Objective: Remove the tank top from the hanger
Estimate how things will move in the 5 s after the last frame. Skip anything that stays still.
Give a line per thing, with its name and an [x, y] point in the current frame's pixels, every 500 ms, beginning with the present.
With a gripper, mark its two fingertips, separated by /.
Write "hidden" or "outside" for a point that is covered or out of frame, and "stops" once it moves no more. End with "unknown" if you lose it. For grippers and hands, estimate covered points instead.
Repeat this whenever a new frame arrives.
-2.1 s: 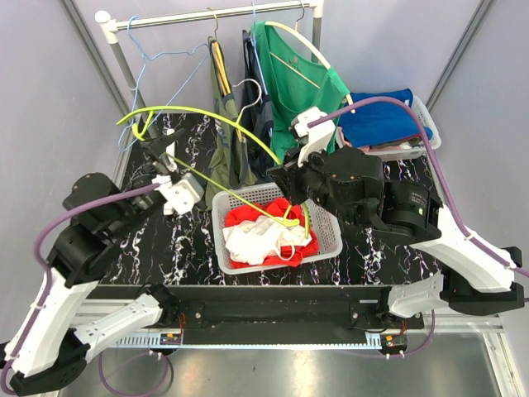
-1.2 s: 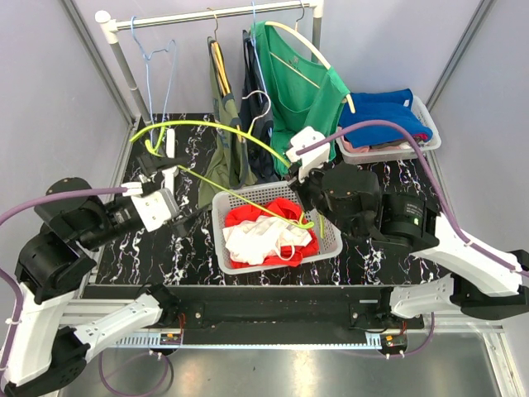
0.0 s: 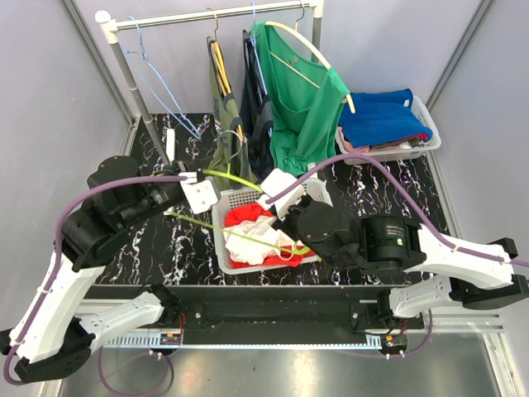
lime green hanger: [236, 203] [246, 190] [246, 190] [244, 192] [240, 195] [237, 180] [224, 151] [195, 112] [195, 89] [197, 66] [194, 60]
light blue wire hanger: [164, 86] [164, 84] [164, 85] [161, 84] [156, 84] [154, 82] [153, 81] [153, 80] [150, 76] [148, 74] [150, 79]
robot's left gripper: [213, 159]/[217, 169] [205, 158]/[206, 159] [201, 156]/[201, 157] [201, 160]/[202, 161] [196, 153]/[207, 170] [171, 132]/[203, 170] [124, 134]/[170, 169] [111, 131]/[161, 164] [81, 128]/[138, 158] [78, 127]/[135, 155] [73, 129]/[132, 157]
robot's right gripper: [277, 201]/[278, 200] [297, 213]/[313, 192] [302, 217]/[308, 207] [303, 219]/[310, 207] [302, 218]/[302, 217] [279, 203]/[280, 202] [292, 182]/[293, 181] [227, 156]/[228, 155] [240, 103]/[242, 103] [217, 114]/[219, 114] [217, 101]/[218, 100]

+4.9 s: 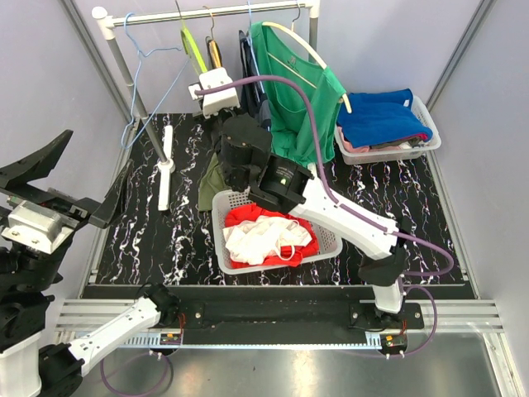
lime green hanger: [196, 56] [185, 74] [184, 72] [179, 67] [178, 70] [183, 80] [181, 78] [185, 80] [178, 77] [174, 80] [172, 80]
orange hanger: [224, 86] [224, 86] [224, 86] [224, 86] [224, 86] [224, 86] [224, 86] [222, 85] [208, 86] [185, 89] [187, 88]
olive green printed tank top: [226, 147] [226, 147] [226, 147] [226, 147] [226, 147] [226, 147] [226, 147] [226, 146] [220, 144] [211, 146] [212, 146]
robot's right gripper: [217, 101]/[219, 100] [204, 109]/[205, 109] [203, 108]/[205, 108] [186, 124]/[207, 115] [199, 118]/[220, 109] [229, 94]/[246, 91] [223, 109]/[238, 106] [227, 118]/[237, 115] [233, 116]/[233, 116] [200, 128]/[200, 128] [197, 127]/[197, 127]

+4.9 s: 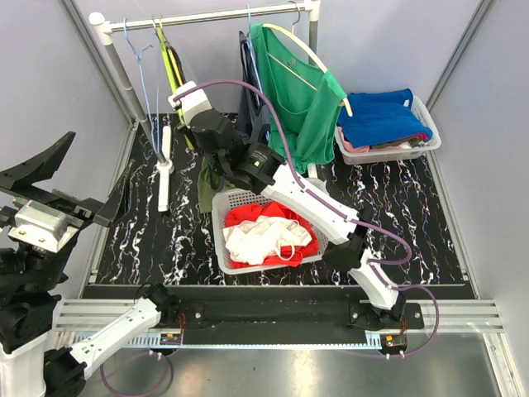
lime green hanger: [173, 80] [172, 80] [170, 80] [163, 79] [168, 75] [164, 78] [164, 78] [166, 80] [167, 81] [165, 80] [162, 81]
light blue wire hanger: [149, 83] [151, 82] [154, 82] [155, 81] [160, 83] [160, 83] [158, 84] [158, 84] [155, 83] [148, 82] [149, 82]
orange hanger: [184, 89] [195, 86] [205, 84] [212, 80] [226, 68] [270, 66] [319, 74] [313, 97] [300, 109] [257, 181] [263, 189]
olive green printed tank top: [210, 146] [215, 146] [221, 145] [225, 143] [229, 137] [259, 126] [304, 117] [309, 160] [298, 169] [271, 218] [278, 223]
robot's left gripper: [76, 131]/[134, 157] [80, 132]/[137, 158] [81, 132]/[138, 158] [81, 132]/[138, 158] [76, 134]/[134, 159] [78, 135]/[135, 160] [77, 133]/[134, 162] [82, 134]/[138, 163] [96, 137]/[148, 175] [182, 146]/[209, 190] [205, 165]/[221, 206]
robot's right gripper: [200, 127]/[200, 127] [190, 128]/[190, 128] [211, 116]/[211, 116] [228, 98]/[228, 98] [241, 88]/[241, 88] [306, 80]/[306, 80] [414, 89]/[414, 89] [421, 102]/[421, 102] [384, 108]/[384, 108] [303, 162]/[303, 162] [331, 172]/[331, 172]

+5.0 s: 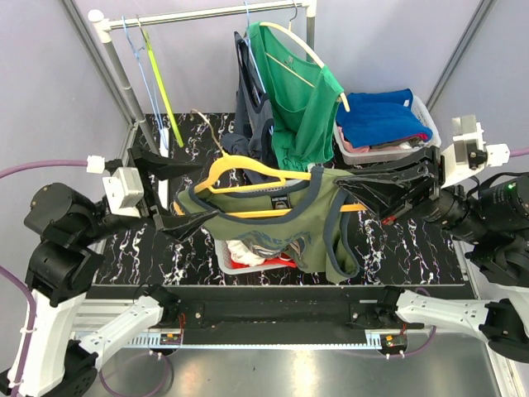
lime green hanger: [162, 81] [160, 81] [155, 81] [156, 79] [155, 76] stops
orange hanger: [263, 189] [257, 198] [245, 190] [228, 170] [227, 169] [223, 173] [224, 172] [229, 168] [233, 150] [239, 148] [237, 184]
olive green printed tank top: [278, 222] [272, 231] [270, 223] [258, 213] [257, 211] [255, 212] [257, 210] [269, 202] [263, 219] [262, 228] [263, 235]
robot's left gripper: [204, 164]/[221, 206] [227, 187]/[230, 200] [222, 194]/[222, 197] [212, 167]/[213, 169] [213, 169]/[214, 170] [214, 172]/[215, 174] [212, 172]/[213, 174] [212, 170]/[214, 172] [202, 168]/[203, 170] [221, 144]/[223, 147] [234, 190]/[234, 191]
robot's right gripper: [332, 172]/[332, 172] [315, 177]/[315, 177] [303, 163]/[326, 139] [321, 153]/[351, 134] [268, 157]/[295, 137] [270, 145]/[279, 138] [302, 131]/[302, 131] [336, 115]/[336, 115] [313, 157]/[328, 151] [349, 148]/[381, 125] [325, 171]/[349, 133]

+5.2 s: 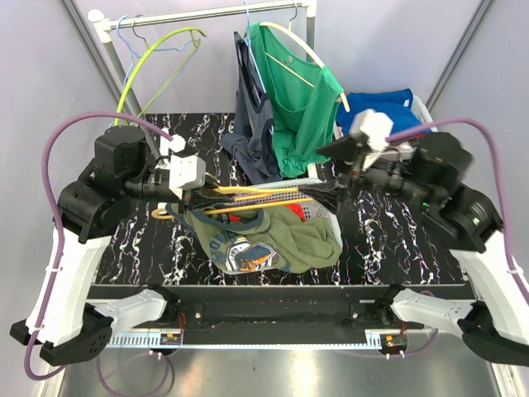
orange hanger: [236, 200] [244, 206] [246, 208] [260, 200] [289, 191] [291, 188] [293, 186] [301, 187] [321, 185] [349, 172] [386, 132]
olive green printed tank top: [264, 238] [265, 240] [265, 239] [270, 238] [272, 232] [272, 231] [272, 230] [271, 229] [270, 222] [268, 205] [269, 199]
robot's left gripper: [234, 196]/[234, 198] [233, 204]/[232, 206] [232, 205]/[232, 206] [228, 178]/[231, 222] [214, 181]/[225, 223] [218, 178]/[234, 205] [231, 189]/[231, 189] [228, 184]/[228, 184] [214, 166]/[214, 166] [214, 119]/[214, 119] [221, 108]/[221, 108]
robot's right gripper: [300, 186]/[316, 151] [308, 216]/[313, 181] [311, 205]/[311, 203] [318, 195]/[318, 195] [348, 198]/[348, 198] [352, 197]/[352, 197] [350, 195]/[350, 195] [360, 198]/[360, 198] [383, 209]/[383, 209] [408, 203]/[408, 203] [442, 182]/[442, 182]

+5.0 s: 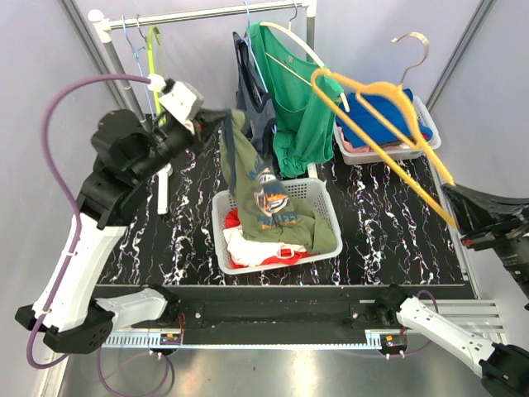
light blue wire hanger: [146, 82] [148, 82] [149, 82] [150, 82] [151, 82] [153, 82] [155, 83] [156, 84] stops
orange hanger: [386, 132] [371, 114] [357, 96] [321, 93] [280, 90] [239, 97] [199, 75] [201, 77] [204, 75] [205, 76] [203, 80]
olive green printed tank top: [269, 198] [274, 208] [278, 217] [276, 217] stops
robot's left gripper: [225, 115]/[225, 115] [267, 187]/[267, 187] [279, 238]/[280, 239] [295, 206]/[290, 243] [216, 126]/[239, 172] [127, 78]/[180, 113] [111, 76]/[167, 102] [112, 68]/[166, 88] [157, 107]/[189, 116] [156, 120]/[189, 131] [158, 130]/[189, 140]
robot's right gripper: [446, 180]/[446, 180] [419, 149]/[419, 149] [403, 138]/[403, 138] [390, 137]/[390, 137] [329, 111]/[329, 111] [271, 109]/[271, 109] [229, 89]/[229, 89] [224, 94]/[224, 94] [226, 93]/[226, 93] [227, 95]/[227, 95] [221, 106]/[221, 106]

